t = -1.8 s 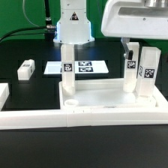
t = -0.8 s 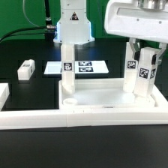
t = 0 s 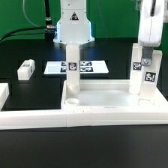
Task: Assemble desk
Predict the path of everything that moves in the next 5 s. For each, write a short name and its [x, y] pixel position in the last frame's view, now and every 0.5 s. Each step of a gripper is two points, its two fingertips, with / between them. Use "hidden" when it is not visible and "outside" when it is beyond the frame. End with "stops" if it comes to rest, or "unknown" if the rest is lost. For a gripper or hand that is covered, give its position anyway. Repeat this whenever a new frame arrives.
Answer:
gripper: [146, 62]/[146, 64] [144, 61]/[149, 66] [141, 62]/[160, 66] [139, 63]/outside [145, 64]/[162, 65] [146, 64]/[155, 66] [154, 65]/[154, 67] [146, 64]/[160, 63] [145, 64]/[160, 63] [146, 63]/[162, 62] [135, 63]/[156, 60]

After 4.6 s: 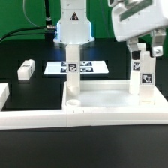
gripper: [142, 61]/[160, 59] [139, 64]/[163, 61] [137, 65]/[162, 63] [142, 71]/[166, 70] [142, 64]/outside [146, 64]/outside [133, 66]/[166, 64] [140, 66]/[155, 65] [147, 64]/[156, 67] [147, 64]/[150, 69] [140, 64]/[161, 68]

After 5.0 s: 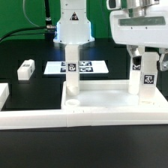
gripper: [140, 64]/[161, 68] [133, 66]/[163, 66] [138, 66]/[157, 66] [139, 67]/[153, 67] [143, 67]/[152, 70] [146, 67]/[150, 71] [145, 66]/[151, 73] [142, 67]/[166, 70] [142, 69]/outside [146, 69]/[164, 69] [143, 69]/[154, 72]

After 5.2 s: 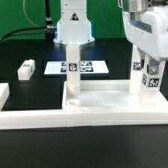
white desk leg with tags: [152, 80] [151, 80] [151, 80] [151, 80] [151, 80] [150, 80] [148, 80] [147, 80] [148, 80] [151, 81] [150, 80]
gripper: [146, 68]/[152, 72] [147, 68]/[151, 72] [144, 66]/[155, 75] [144, 66]/[155, 75] [146, 70]/outside [144, 71]/outside [131, 73]/[163, 69] [138, 72]/[157, 71] [139, 71]/[152, 73] [146, 70]/[149, 74] [142, 71]/[156, 79]

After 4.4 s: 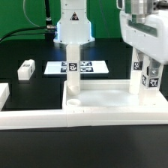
white desk leg with tags: [151, 81] [150, 80] [150, 80] [147, 80] [144, 80] [148, 80] [150, 81] [145, 81] stops
white desk top with two legs: [110, 96] [110, 96] [110, 97] [109, 96] [108, 95] [110, 96] [109, 93] [108, 95] stops
gripper: [145, 70]/[151, 74] [144, 70]/[151, 77] [138, 71]/[161, 78] [129, 71]/[162, 69] [137, 71]/[151, 70] [139, 69]/[150, 72] [151, 69]/[151, 73] [148, 68]/[147, 73] [148, 48]/[149, 55] [147, 41]/[149, 46] [135, 31]/[138, 33]

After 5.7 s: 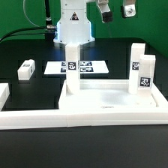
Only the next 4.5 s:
gripper: [108, 22]/[126, 17] [52, 26]/[76, 21] [38, 29]/[65, 24] [29, 45]/[55, 41] [11, 53]/[37, 50] [3, 62]/[28, 60] [15, 61]/[38, 59] [15, 64]/[37, 61] [14, 66]/[36, 63] [11, 69]/[32, 68]

